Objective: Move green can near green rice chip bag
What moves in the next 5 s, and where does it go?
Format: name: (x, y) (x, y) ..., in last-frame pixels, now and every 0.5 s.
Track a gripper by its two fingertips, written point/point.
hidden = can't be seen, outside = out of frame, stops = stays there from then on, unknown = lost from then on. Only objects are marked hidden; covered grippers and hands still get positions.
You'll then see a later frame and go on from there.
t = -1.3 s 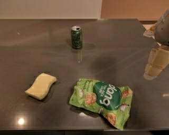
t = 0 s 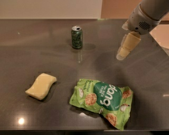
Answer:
green soda can: (77, 37) (77, 37) (77, 37) (77, 37) (77, 37) (77, 37) (77, 37) (77, 36) (78, 36) (85, 36) (91, 41)
robot gripper: (120, 57)/(124, 27) (108, 53)/(115, 25) (98, 50)/(107, 26) (88, 48)/(98, 26) (79, 45)/(90, 25) (76, 42)/(85, 24) (74, 39)/(81, 27) (74, 37)/(78, 30) (75, 36)/(79, 30) (83, 37)/(86, 30) (89, 43)/(92, 35)

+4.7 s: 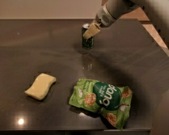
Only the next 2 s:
green soda can: (88, 36) (93, 44) (98, 51) (99, 58) (99, 64)
robot gripper: (85, 37)/(88, 31) (91, 45)/(94, 37) (98, 53)/(99, 44) (98, 59)/(100, 50) (99, 66)/(100, 56)

